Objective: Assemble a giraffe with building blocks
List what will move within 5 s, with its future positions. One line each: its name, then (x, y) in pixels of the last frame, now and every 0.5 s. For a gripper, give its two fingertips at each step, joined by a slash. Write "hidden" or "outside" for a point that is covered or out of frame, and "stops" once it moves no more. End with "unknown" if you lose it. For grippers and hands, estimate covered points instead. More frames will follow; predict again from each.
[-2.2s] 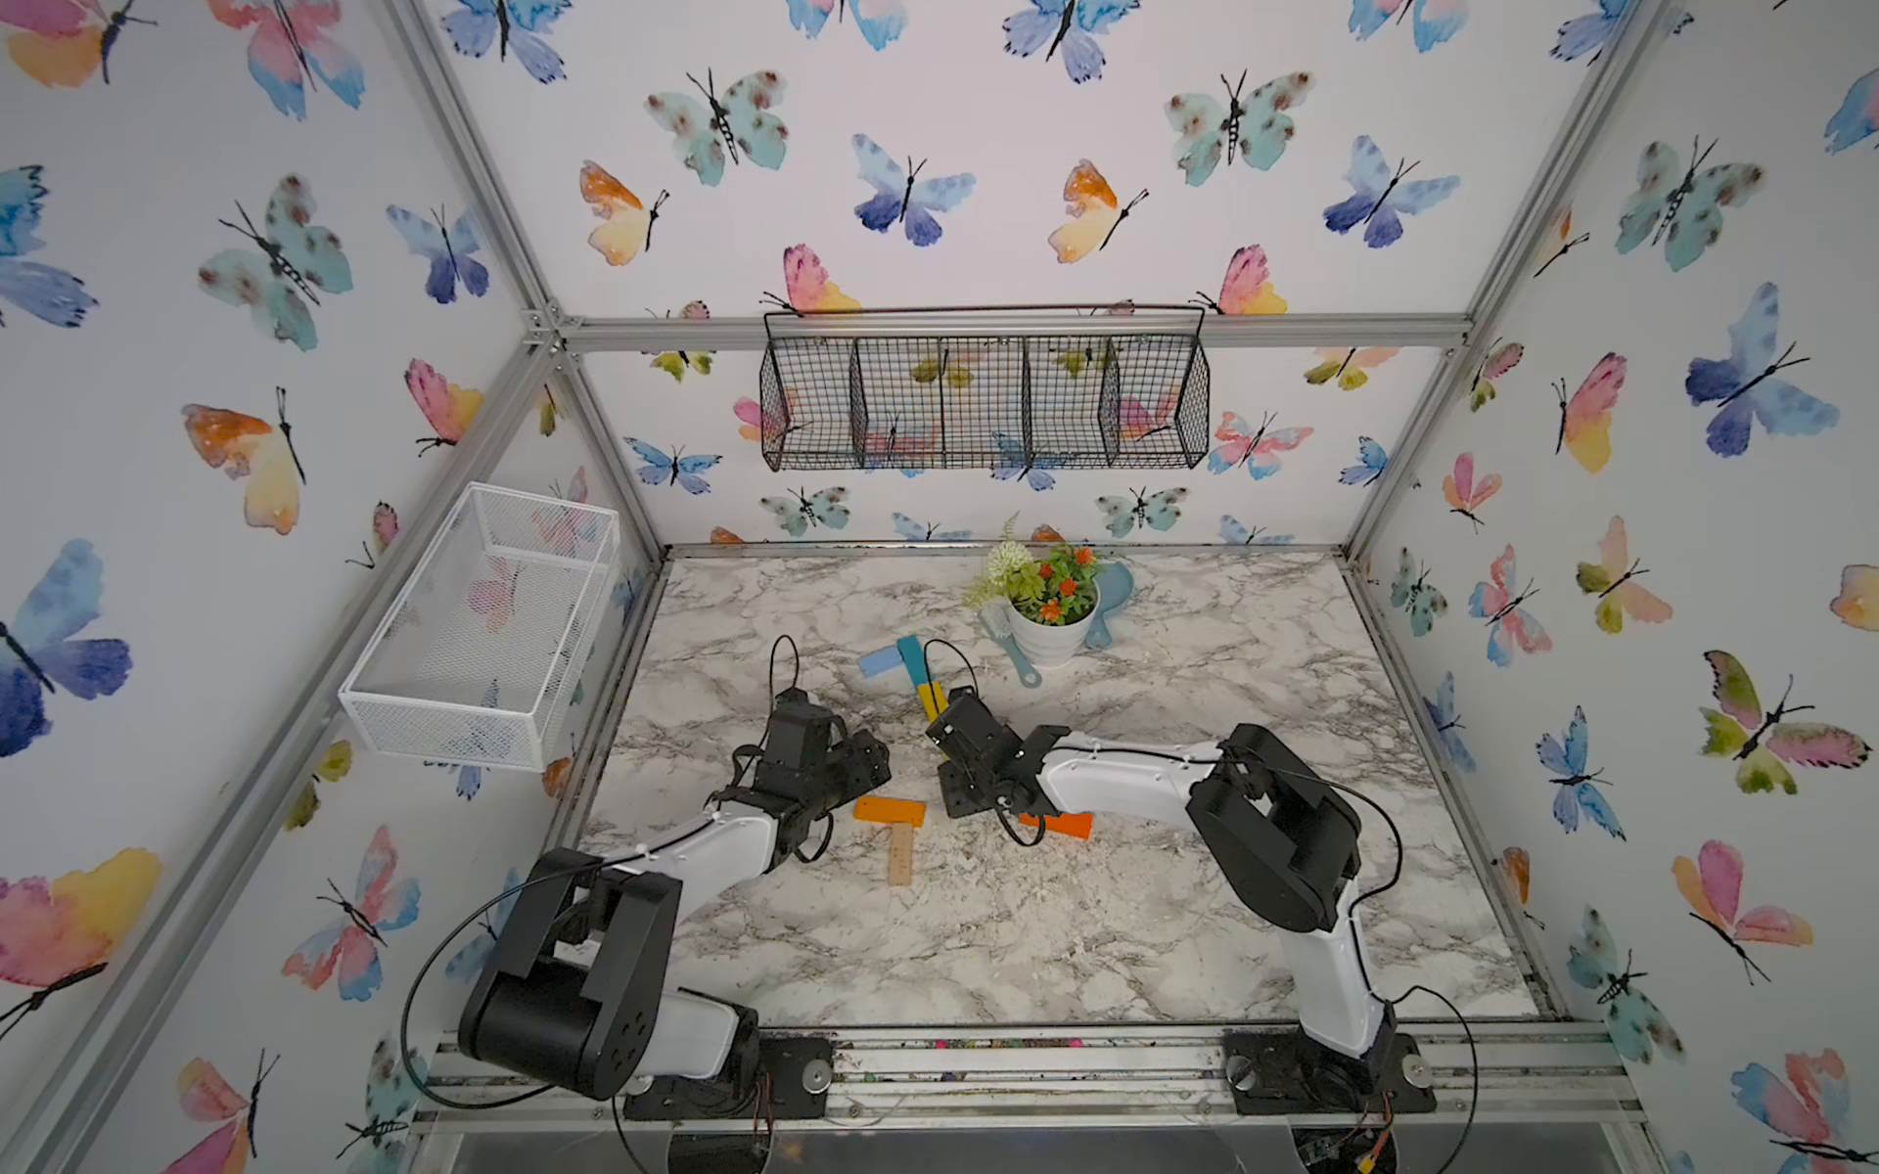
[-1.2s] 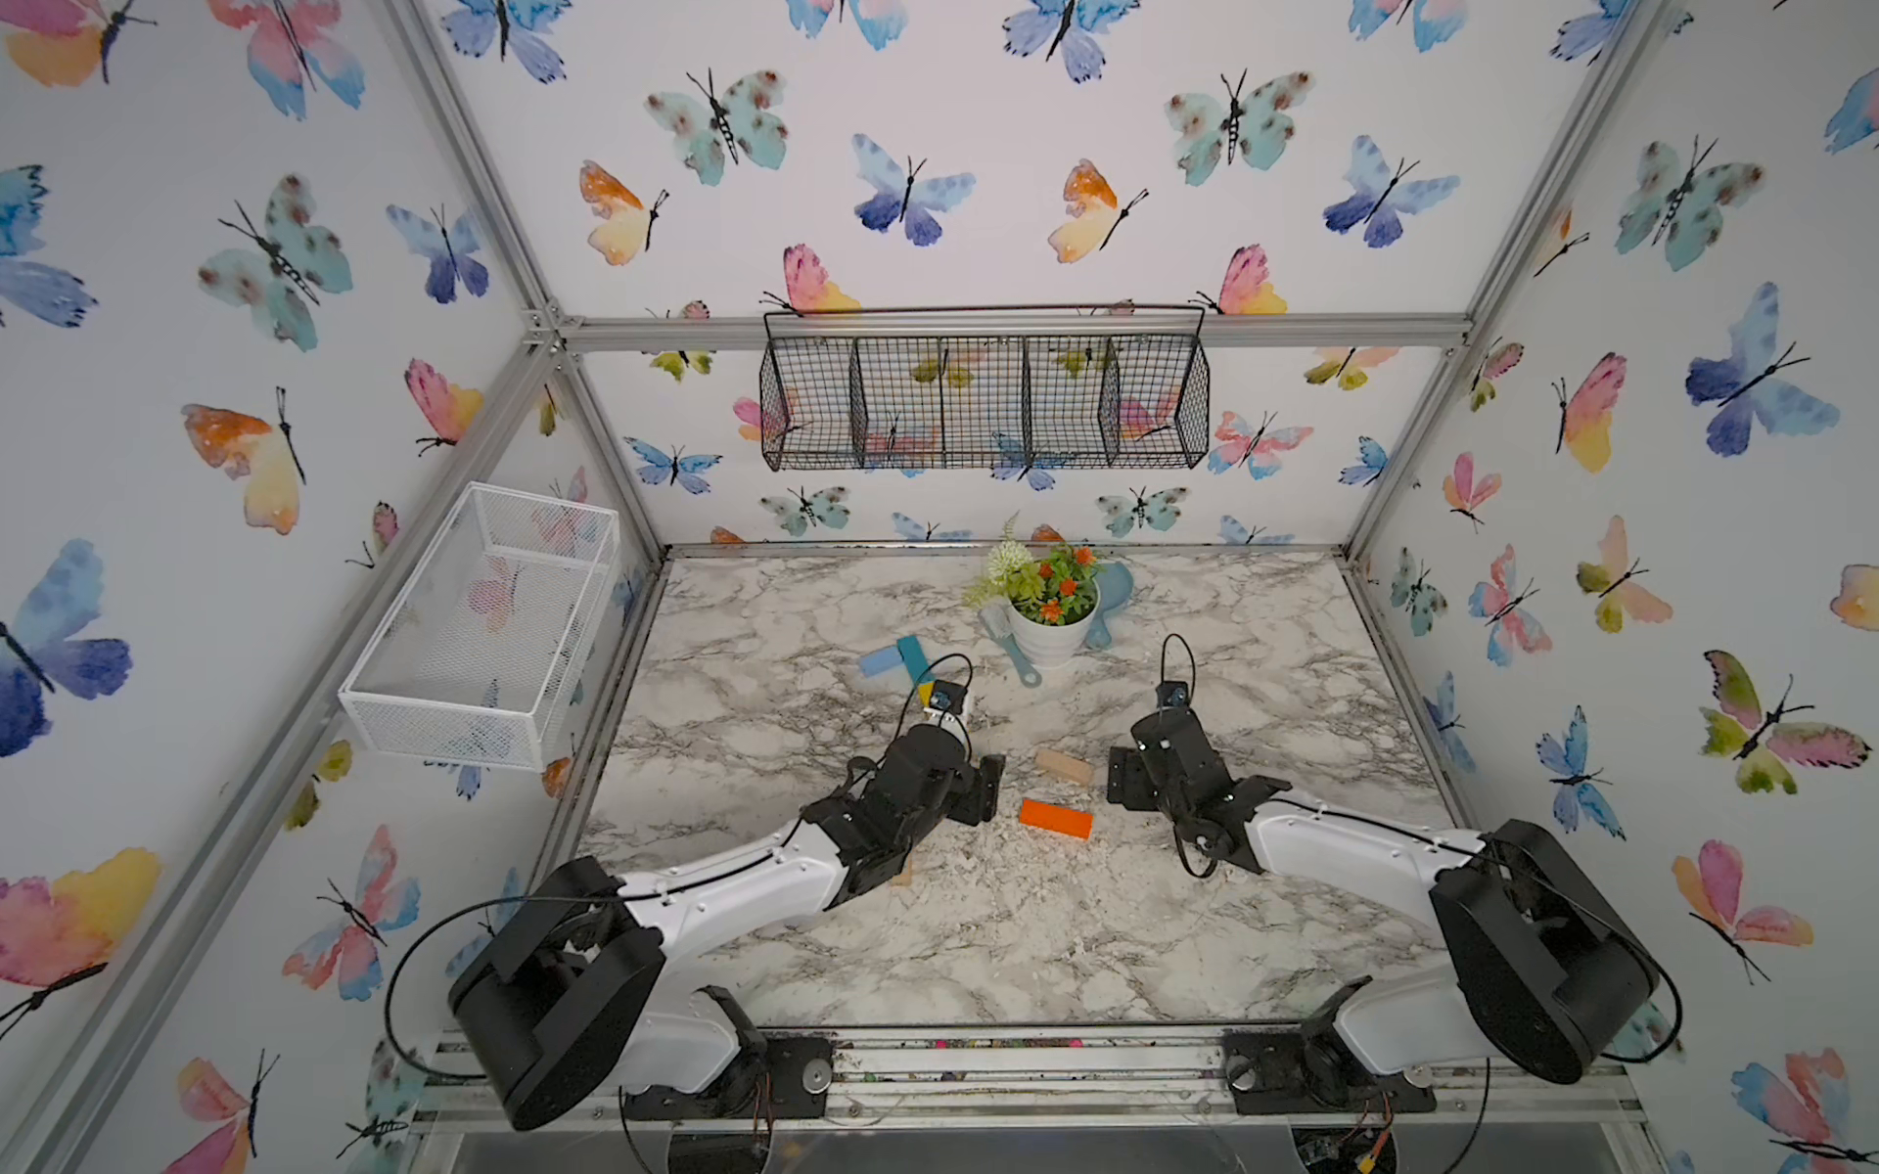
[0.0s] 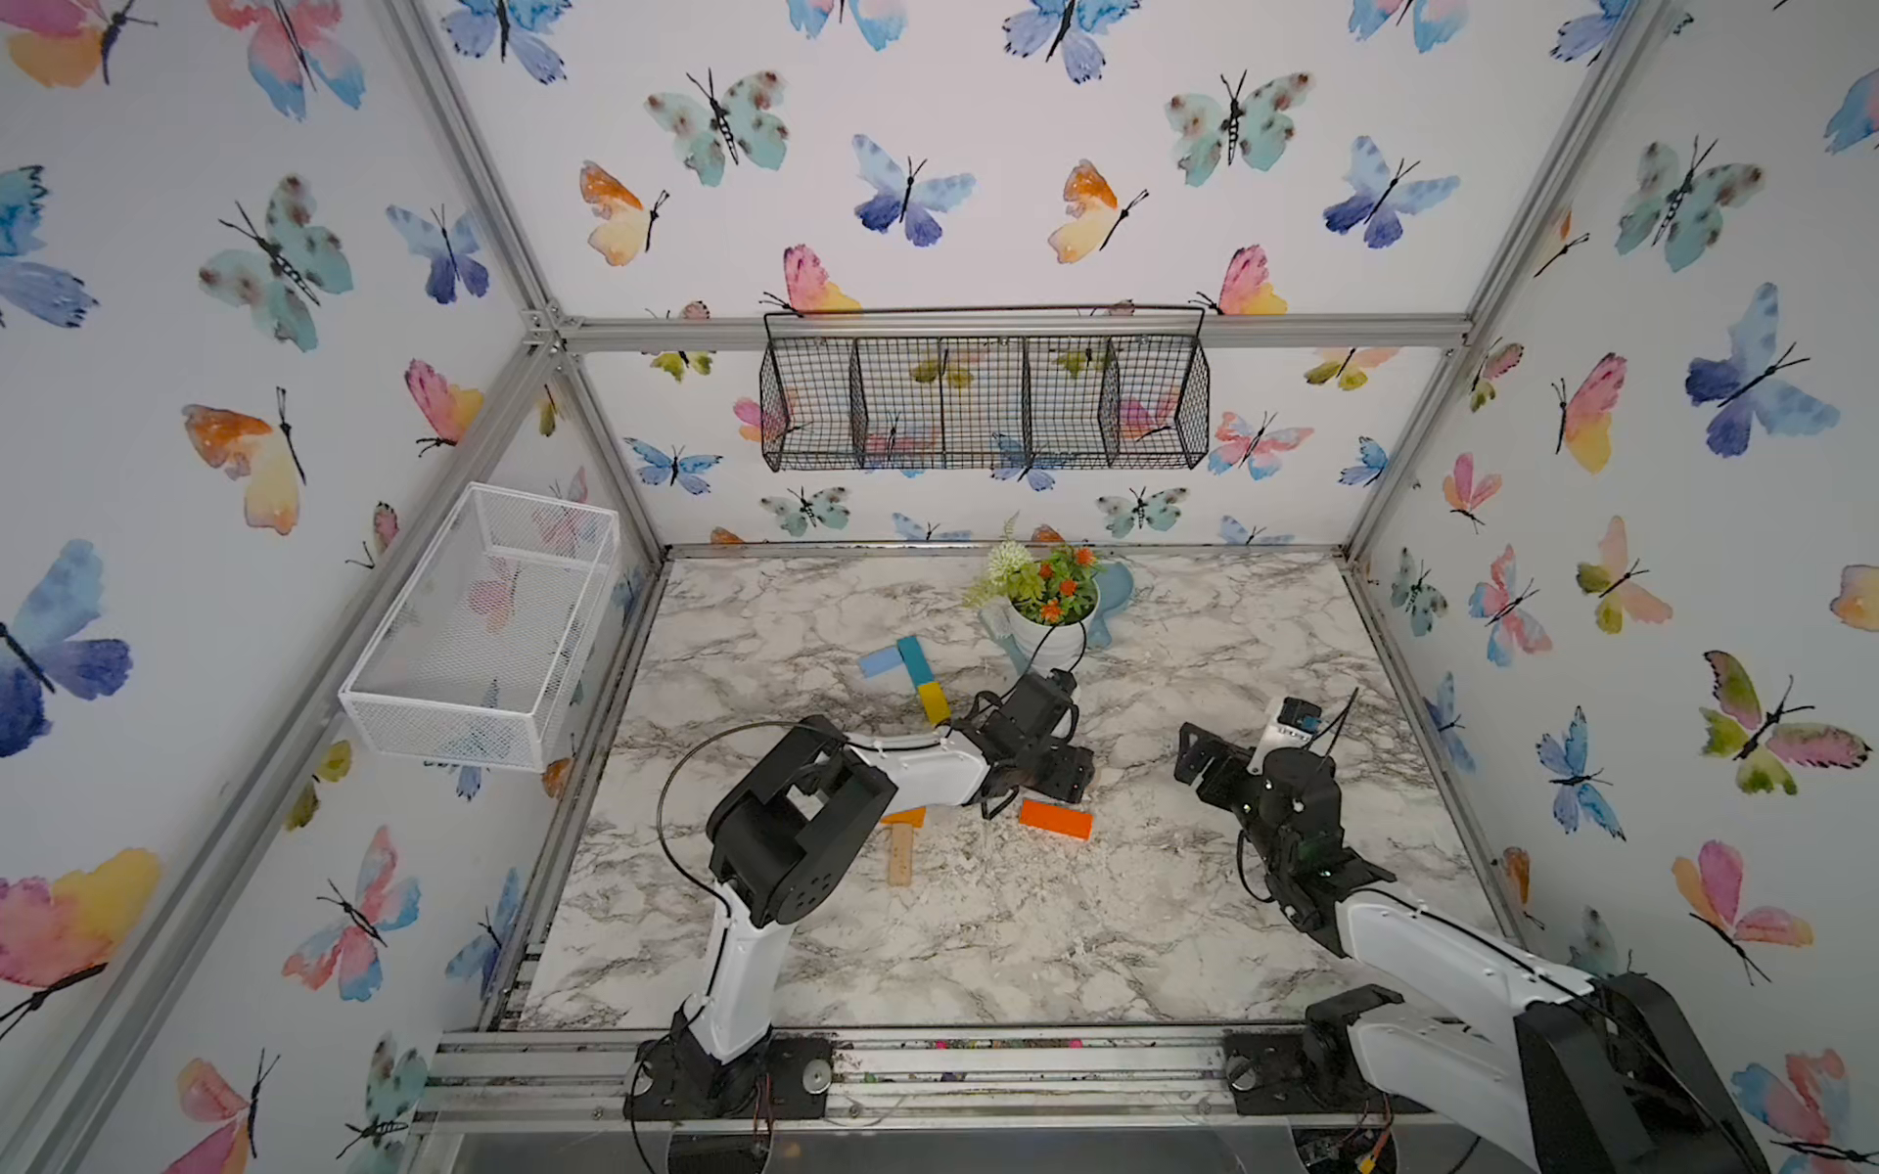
red-orange block: (1054, 819) (1054, 819) (1054, 819) (1056, 818) (1062, 816) (1061, 786) (1019, 738) (1011, 751) (1012, 764) stops
natural wood block: (1069, 772) (1084, 780) (1098, 782) stops
robot's left gripper: (1047, 758)/(1093, 774) (1076, 776)/(1118, 787) (1042, 758)/(1076, 791) (1050, 779)/(1076, 819) (1061, 810)/(1074, 834) (1059, 802)/(1070, 820) (1019, 718)/(1030, 735) (1006, 742)/(1016, 759) (1019, 754)/(1029, 770) stops

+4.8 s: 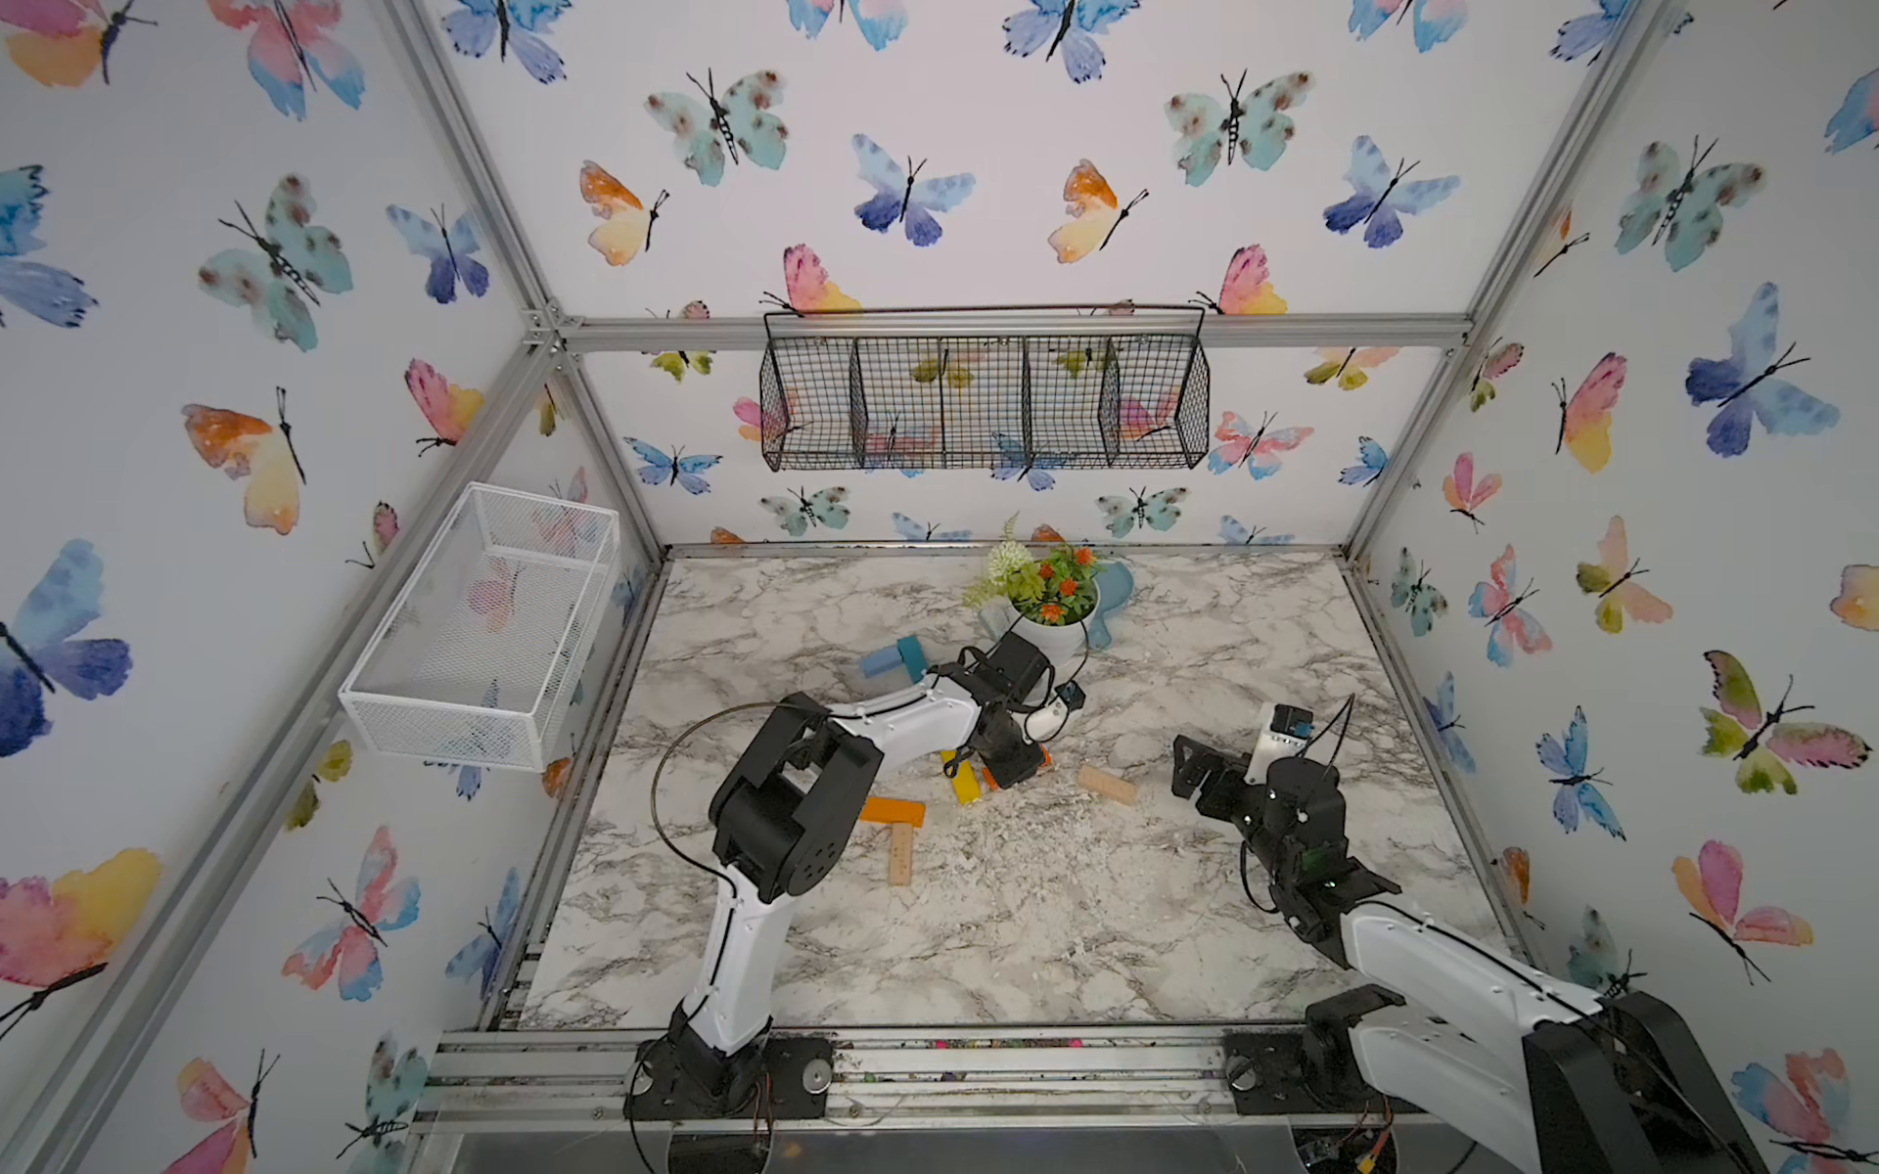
robot's left gripper: (1020, 755)/(1030, 771) (1009, 745)/(1037, 785) (992, 645)/(1047, 696) (819, 700)/(891, 685) (821, 746)/(886, 718) (808, 745)/(871, 708) (830, 748)/(890, 715) (850, 746)/(910, 717) stops
robot's right gripper: (1179, 739)/(1242, 758) (1179, 740)/(1242, 758) (1178, 741)/(1242, 759) (1171, 753)/(1237, 768) (1166, 753)/(1232, 767) (1121, 727)/(1174, 741) (1019, 718)/(1064, 726) (1003, 735)/(1049, 744) (1001, 740)/(1047, 749) stops

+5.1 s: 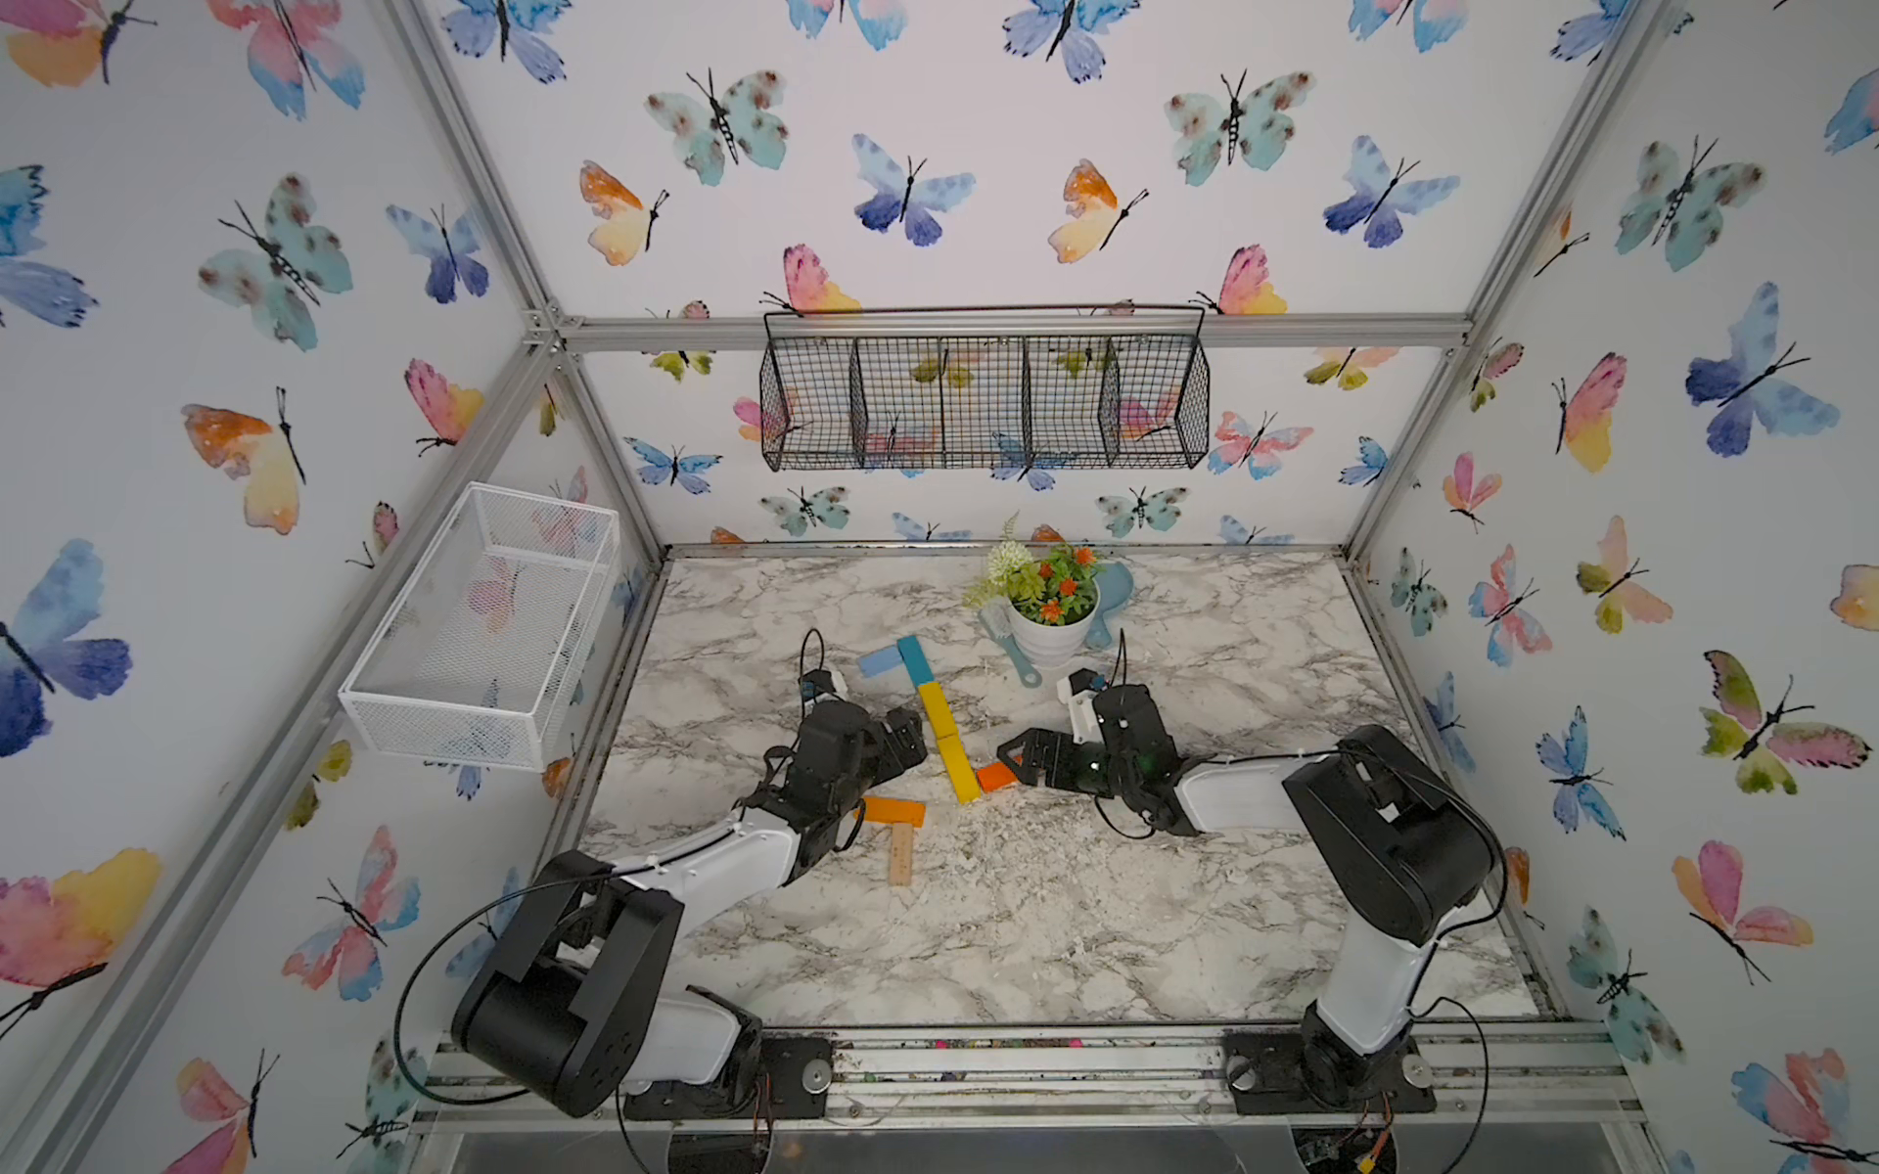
robot's left gripper: (858, 744)/(917, 718) (858, 744)/(917, 718) (857, 743)/(916, 718) (870, 730)/(932, 721) (860, 788)/(922, 783) (866, 808)/(923, 801) (885, 841)/(943, 839) (907, 775)/(955, 789) (906, 778)/(951, 794) (910, 793)/(952, 809) (921, 797)/(944, 806)
robot's right gripper: (996, 754)/(1042, 762) (994, 756)/(1039, 764) (1011, 739)/(1065, 741) (1091, 774)/(1158, 763) (1098, 753)/(1166, 743) (1093, 756)/(1160, 746) stops

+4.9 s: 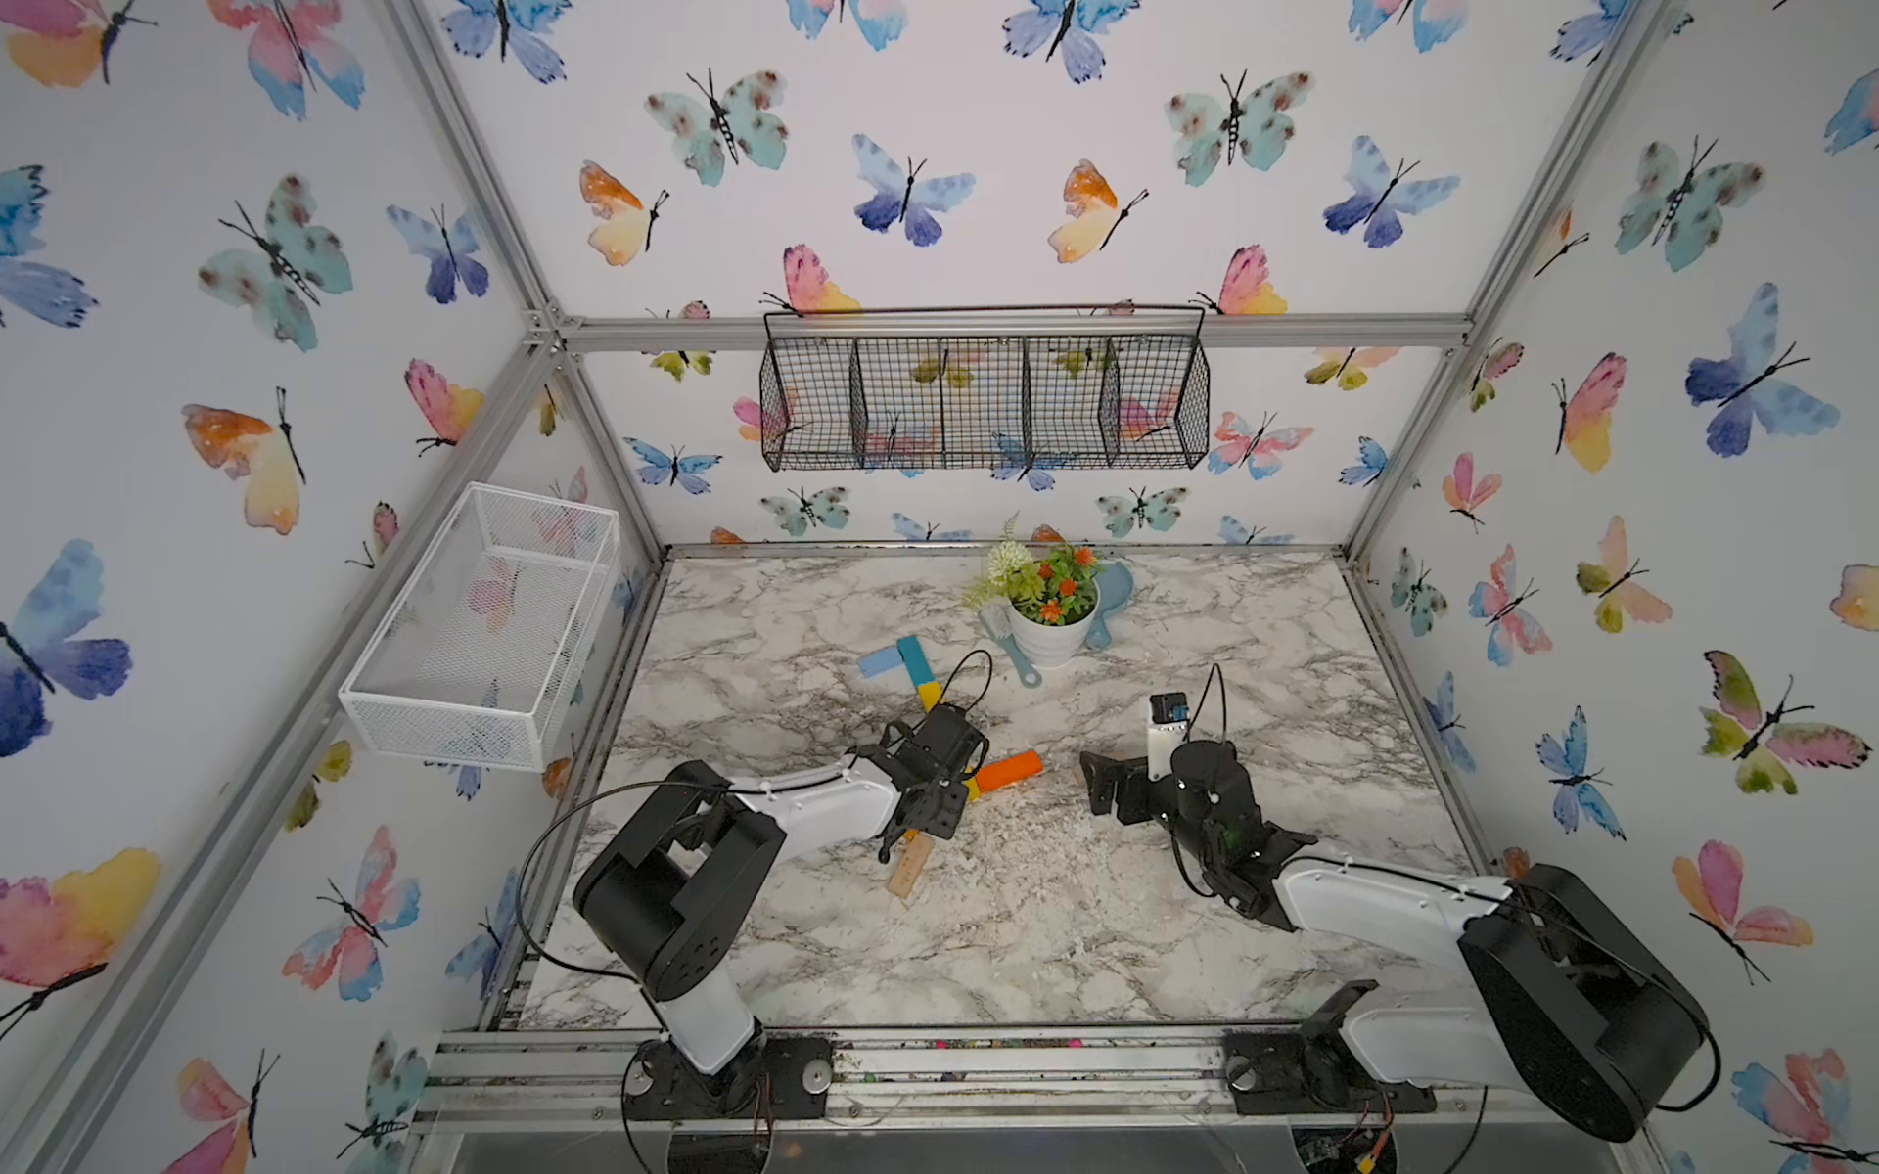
orange block: (922, 816) (922, 816) hidden (898, 728) (905, 725) (913, 728) (917, 733) (926, 723) (934, 715) (947, 705) (1002, 682)
natural wood block: (1113, 778) (1113, 778) (1113, 778) (1108, 775) hidden hidden hidden hidden (1151, 778) stops
robot's left gripper: (919, 796)/(946, 806) (914, 800)/(935, 808) (910, 730)/(933, 729) (894, 742)/(916, 740) (909, 731)/(930, 730) (914, 733)/(934, 732) (917, 738)/(938, 738) (924, 736)/(945, 737) (928, 737)/(948, 740) (937, 704)/(958, 709) (994, 684)/(1014, 692)
robot's right gripper: (1082, 756)/(1147, 745) (1082, 758)/(1148, 746) (1087, 757)/(1154, 745) (1040, 724)/(1104, 720) (1016, 751)/(1077, 758) (1040, 776)/(1101, 787) (1035, 766)/(1096, 774) (1061, 753)/(1123, 765) (1073, 708)/(1136, 720) (1131, 732)/(1203, 736) (1155, 739)/(1218, 753)

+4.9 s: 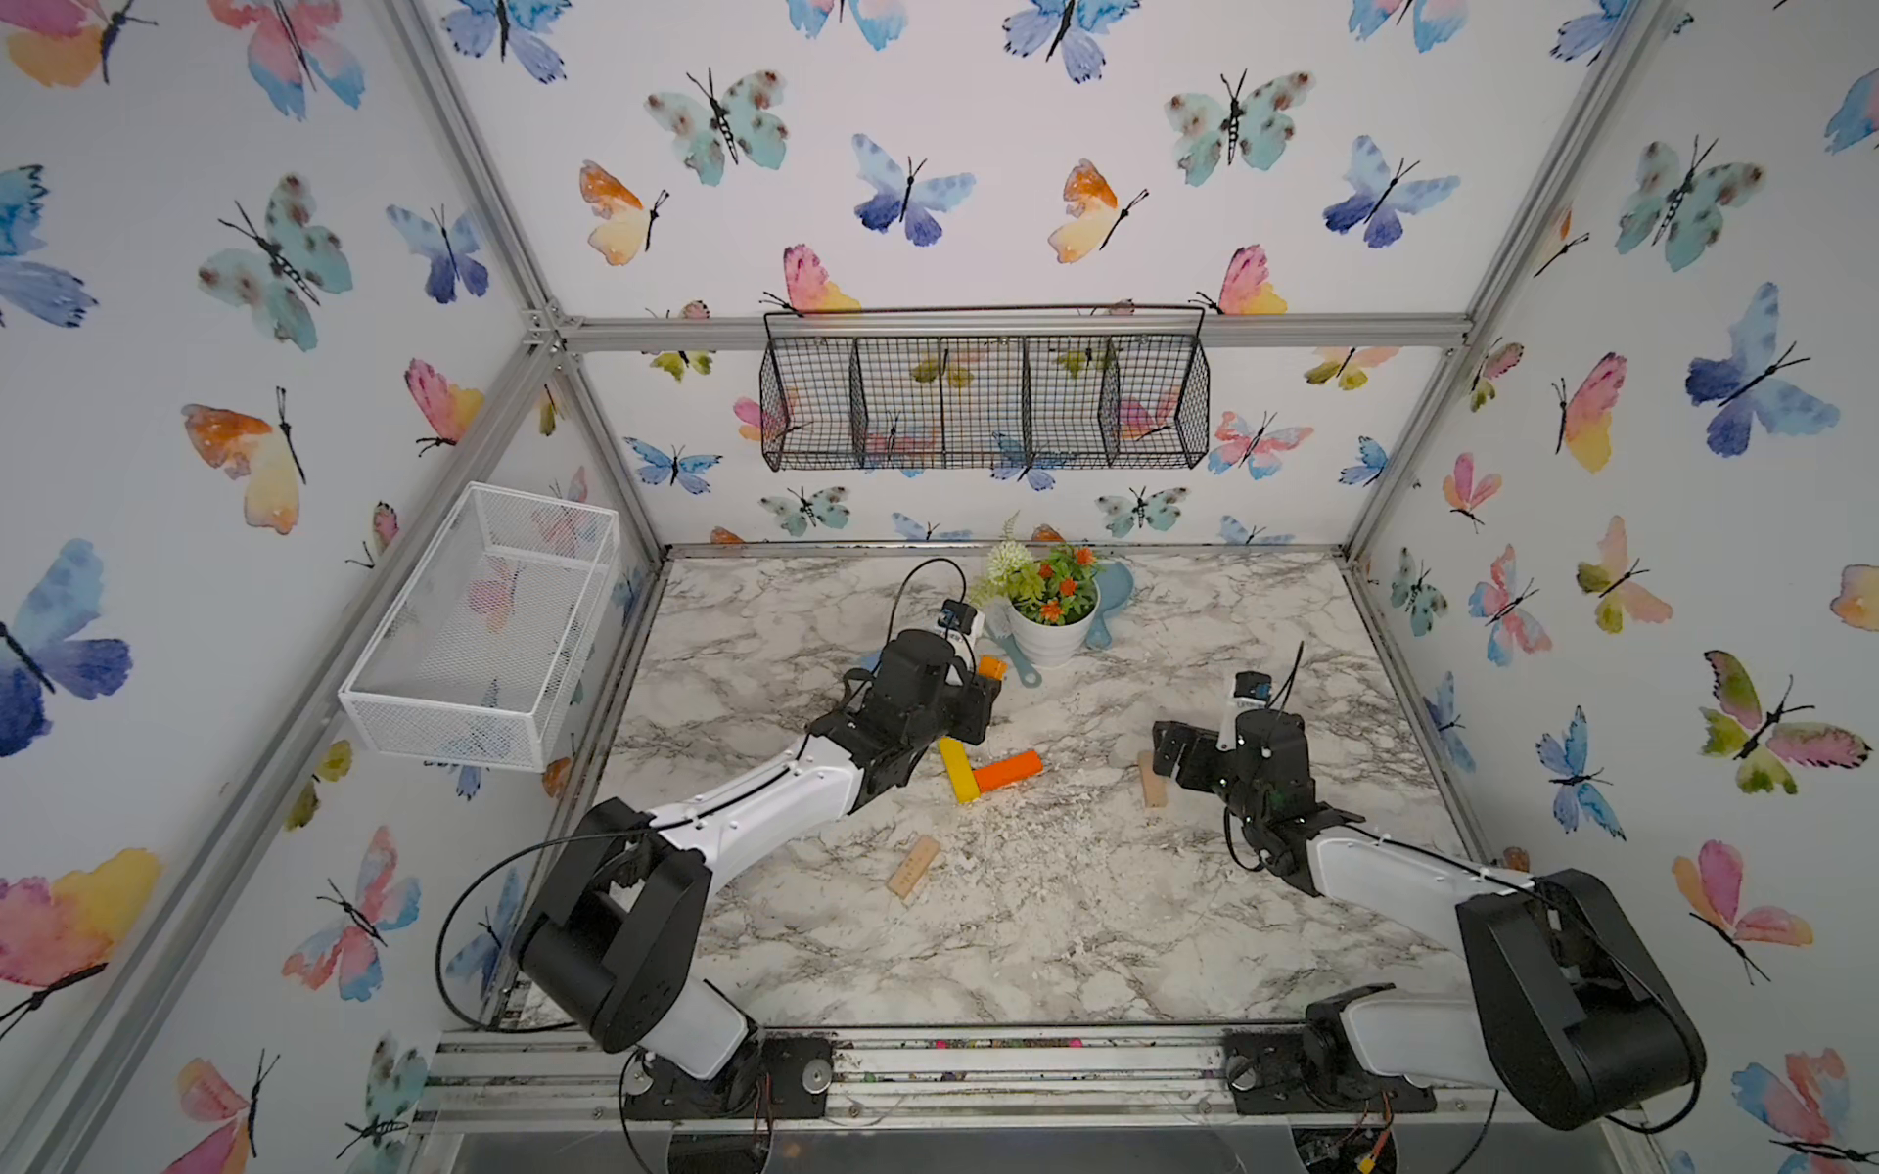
orange block: (983, 684) (1054, 675) (1065, 706) (1076, 736) stops
robot's left gripper: (978, 679)/(998, 686) (1048, 666)/(1065, 679) (1069, 723)/(1082, 740) (1083, 738)/(1093, 756) (1082, 735)/(1091, 753) (1078, 733)/(1087, 751) (1077, 730)/(1087, 748) (1077, 728)/(1088, 747) (1076, 730)/(1087, 747) (1073, 733)/(1084, 750) (1059, 712)/(1096, 766)

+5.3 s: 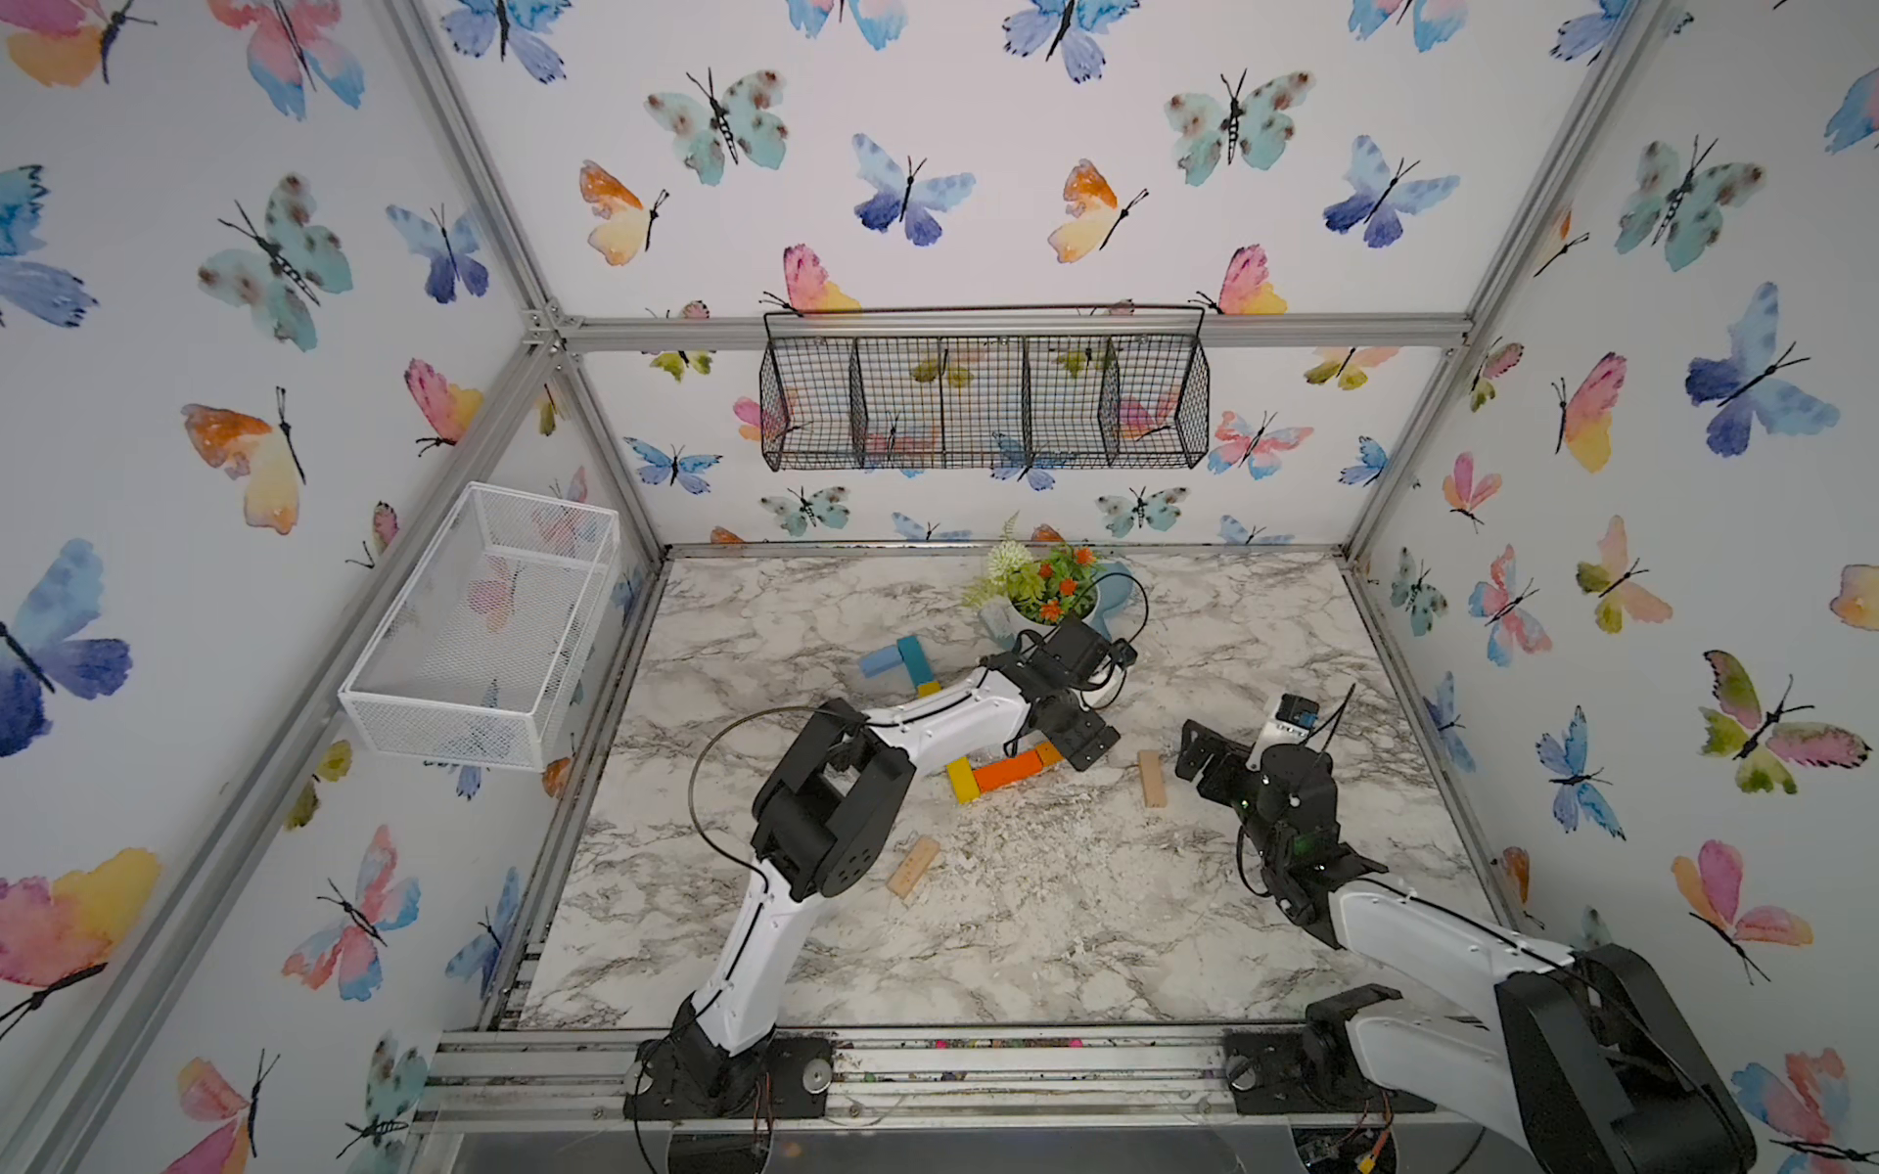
robot's left gripper: (1055, 691)/(1101, 741) (890, 697)/(964, 699) (840, 755)/(911, 742) (880, 774)/(937, 781) (904, 834)/(945, 846) (912, 852)/(946, 863) (923, 859)/(940, 864) (952, 835)/(971, 838) (964, 821)/(982, 823) stops
robot's right gripper: (1188, 724)/(1252, 747) (1156, 734)/(1216, 746) (1141, 748)/(1200, 756) (1128, 745)/(1183, 748) (1104, 754)/(1155, 749) (1111, 747)/(1164, 743) stops

